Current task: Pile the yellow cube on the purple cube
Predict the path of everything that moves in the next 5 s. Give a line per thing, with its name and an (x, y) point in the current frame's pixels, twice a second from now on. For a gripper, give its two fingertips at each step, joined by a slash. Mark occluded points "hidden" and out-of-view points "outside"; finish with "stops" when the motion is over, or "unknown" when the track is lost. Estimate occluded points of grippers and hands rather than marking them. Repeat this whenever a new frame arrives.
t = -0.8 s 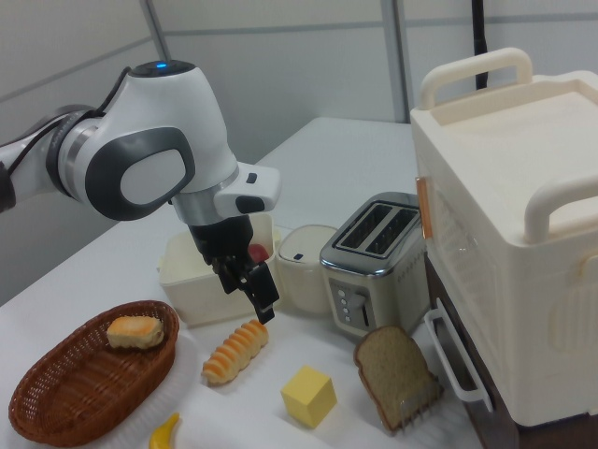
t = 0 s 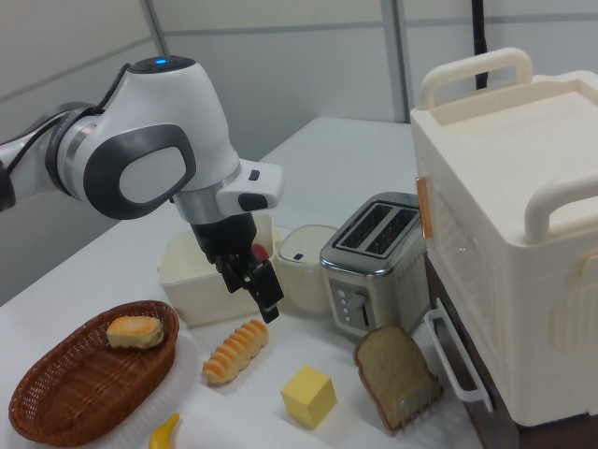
yellow cube: (309, 397) (309, 397) (309, 397) (309, 397) (309, 397) (309, 397) (309, 397) (312, 397) (319, 398) (333, 402) (348, 406)
gripper: (272, 318)/(239, 291) (289, 326)/(255, 300) (310, 373)/(276, 350) (313, 383)/(277, 364) (327, 383)/(291, 364) (323, 382)/(287, 363) (330, 402)/(294, 385) (330, 404)/(295, 390) (331, 396)/(308, 386) (333, 368)/(313, 354) (353, 388)/(337, 367)

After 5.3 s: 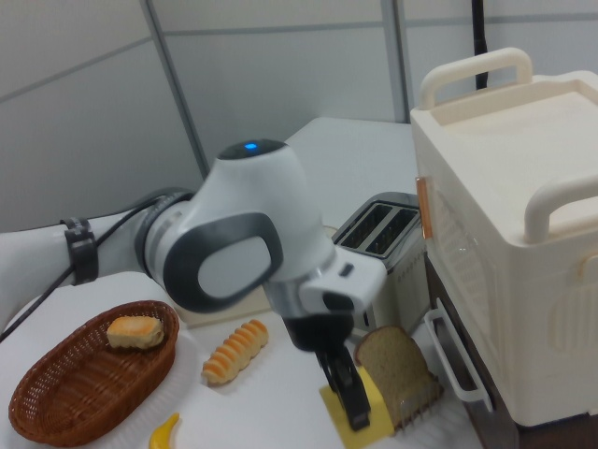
gripper: (362, 425)/(348, 398) outside outside outside outside outside outside outside (369, 432)/(342, 386) (321, 342)/(293, 308) (300, 313)/(268, 286)

